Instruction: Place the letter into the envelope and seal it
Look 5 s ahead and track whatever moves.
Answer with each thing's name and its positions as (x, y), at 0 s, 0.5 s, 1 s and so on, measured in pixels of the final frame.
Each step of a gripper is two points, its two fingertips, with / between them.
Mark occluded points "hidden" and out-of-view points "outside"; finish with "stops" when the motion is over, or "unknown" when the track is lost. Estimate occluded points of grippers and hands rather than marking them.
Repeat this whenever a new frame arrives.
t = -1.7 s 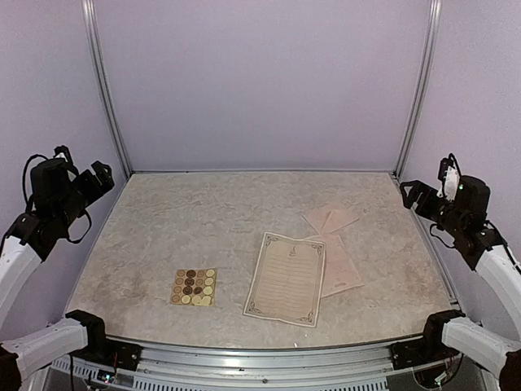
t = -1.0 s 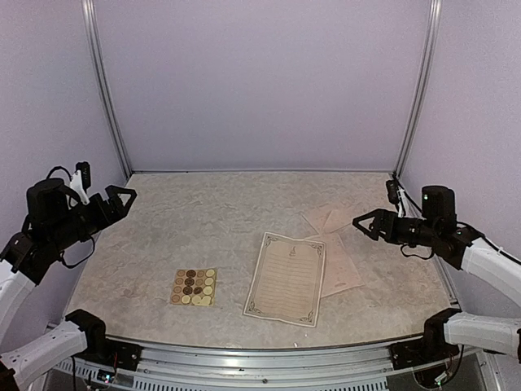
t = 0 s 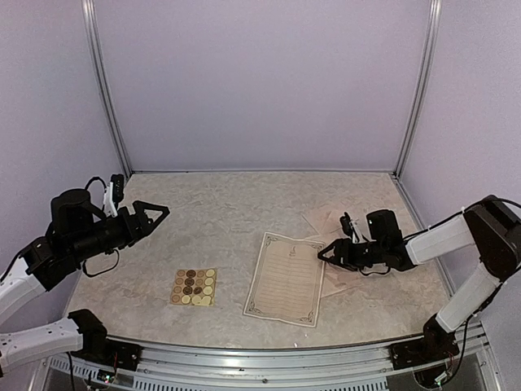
decorated letter paper: (287, 279) (286, 279) (299, 242) (298, 200) (277, 194) (263, 193) (263, 217) (260, 246) (254, 257) (260, 262) (280, 259)
robot's left gripper: (153, 221)/(167, 210) (153, 216)/(166, 205) (160, 214)/(171, 204) (198, 206)/(210, 200) (216, 204)/(232, 201) (226, 211)/(226, 211) (223, 217)/(223, 218) (233, 224)/(233, 224) (247, 242)/(247, 242) (247, 241)/(247, 241) (246, 235)/(246, 237)
robot's right gripper: (319, 256)/(329, 260) (313, 256)/(319, 259) (318, 224)/(318, 224) (323, 162)/(323, 162) (312, 153)/(312, 153) (312, 150)/(312, 150) (340, 145)/(327, 141) (319, 172)/(313, 164) (287, 228)/(275, 212) (286, 255)/(278, 246) (293, 257)/(293, 257)

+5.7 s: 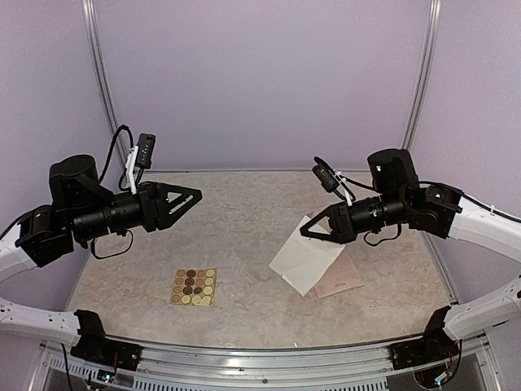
decorated letter paper: (307, 255) (290, 269) (284, 272) (279, 260) (264, 232) (262, 232) (252, 219) (198, 188) (174, 181) (171, 177) (169, 177)
robot's left gripper: (190, 192)/(201, 195) (250, 243)/(261, 252) (271, 259)/(276, 266) (272, 258)/(273, 258) (254, 227)/(254, 227) (251, 225)/(254, 228) (243, 211)/(243, 211) (175, 167)/(175, 167) (167, 178)/(168, 178) (164, 174)/(164, 174) (163, 174)/(163, 174)
robot's right gripper: (302, 231)/(302, 231) (280, 245)/(280, 245) (275, 246)/(275, 246) (280, 234)/(287, 221) (283, 222)/(290, 217) (278, 217)/(278, 217) (279, 213)/(297, 211) (317, 216)/(350, 224) (321, 211)/(350, 218) (325, 212)/(347, 218) (335, 220)/(347, 222)

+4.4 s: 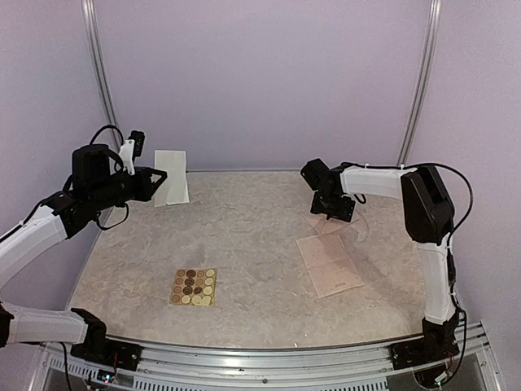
decorated letter paper: (171, 178) (170, 177) (168, 177) (163, 175) (176, 190) (202, 220) (212, 221) (223, 223) (226, 223) (247, 233) (273, 256)
pink envelope: (330, 219) (332, 220) (332, 219) (346, 215) (300, 232) (258, 271) (261, 282) stops
robot's left gripper: (165, 175)/(165, 175) (163, 174)/(164, 174) (162, 174)/(163, 174) (157, 172)/(157, 172) (165, 181)/(165, 181) (194, 216)/(194, 216) (202, 218)/(203, 218) (215, 220)/(215, 220) (215, 219)/(215, 219) (215, 229)/(222, 227) (216, 268)/(227, 262)
robot's right gripper: (324, 210)/(347, 216) (333, 219)/(348, 222) (342, 220)/(342, 220) (354, 184)/(354, 184) (308, 209)/(308, 209) (276, 257)/(278, 257) (276, 240)/(298, 241) (245, 228)/(252, 223) (236, 233)/(236, 231) (244, 231)/(244, 231) (281, 262)/(281, 262)

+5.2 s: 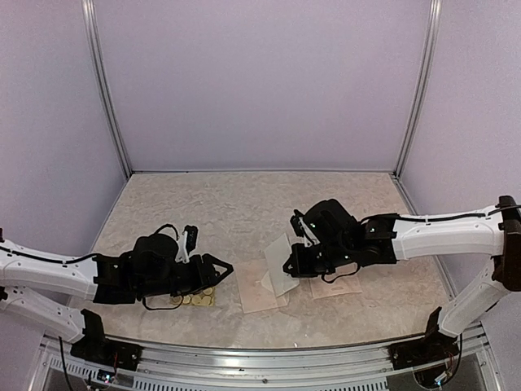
decorated letter paper: (282, 265) (291, 265) (291, 274) (286, 281) (285, 282) (281, 282) (278, 282) stops
robot's left gripper: (220, 274)/(232, 268) (228, 292)/(240, 287) (232, 297)/(244, 293) (239, 295)/(248, 293) (240, 296)/(249, 294) (244, 297)/(251, 295) (246, 297)/(253, 295) (243, 295)/(250, 293) (240, 290)/(248, 288) (241, 294)/(249, 292) (245, 293)/(251, 292)
robot's right gripper: (285, 268)/(285, 268) (295, 267)/(295, 267) (298, 276)/(298, 276) (299, 282)/(299, 282) (296, 283)/(296, 283) (288, 286)/(288, 286) (282, 286)/(282, 286) (280, 278)/(295, 278) (285, 278)/(297, 276) (284, 283)/(296, 281) (279, 284)/(288, 282)

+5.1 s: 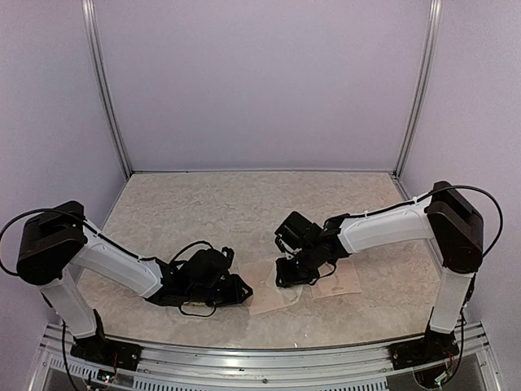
decorated letter paper: (275, 283) (274, 284) (274, 286) (274, 286) (274, 286) (272, 286) (268, 288) (268, 288) (267, 288) (263, 289) (259, 291)
pink envelope: (270, 285) (274, 286) (275, 287) (275, 287) (275, 287) (274, 286) (270, 289) (269, 289) (268, 289) (265, 290) (260, 292)
robot's left gripper: (245, 293)/(251, 292) (245, 293)/(252, 292) (245, 297)/(255, 295) (244, 301)/(251, 299) (246, 304)/(250, 303) (248, 305)/(250, 305) (245, 301)/(248, 300) (245, 302)/(249, 301) (244, 305)/(248, 304) stops
robot's right gripper: (277, 284)/(287, 282) (270, 285)/(284, 283) (278, 289)/(294, 287) (290, 295)/(294, 295) (294, 298)/(294, 298) (287, 299)/(287, 299) (284, 294)/(293, 294) (285, 300)/(292, 299) (285, 301)/(287, 301) (282, 303)/(282, 303) (278, 303)/(278, 303)

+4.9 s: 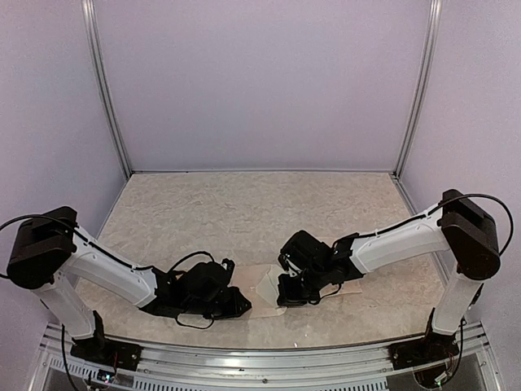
decorated letter paper: (259, 291) (259, 291) (259, 291) (258, 291) (256, 291) (256, 291) (256, 291) (256, 290) (256, 290) (261, 247) (250, 234)
pink envelope: (260, 292) (260, 292) (260, 292) (260, 292) (258, 292) (258, 292) (258, 292) (258, 292) (257, 292) (261, 249) (251, 235)
robot's left gripper: (246, 306)/(250, 305) (233, 304)/(244, 301) (231, 309)/(240, 307) (233, 310)/(239, 308) (234, 311)/(240, 310) (228, 304)/(240, 301) (225, 290)/(238, 286) (222, 290)/(234, 286) (217, 282)/(229, 276) (202, 255)/(216, 247) (220, 227)/(222, 226)
robot's right gripper: (278, 303)/(278, 303) (279, 303)/(279, 303) (279, 303)/(279, 303) (278, 303)/(278, 303) (275, 304)/(275, 304) (273, 290)/(286, 291) (277, 289)/(291, 289) (283, 281)/(302, 283) (275, 281)/(275, 281) (263, 232)/(263, 232) (280, 195)/(280, 195)

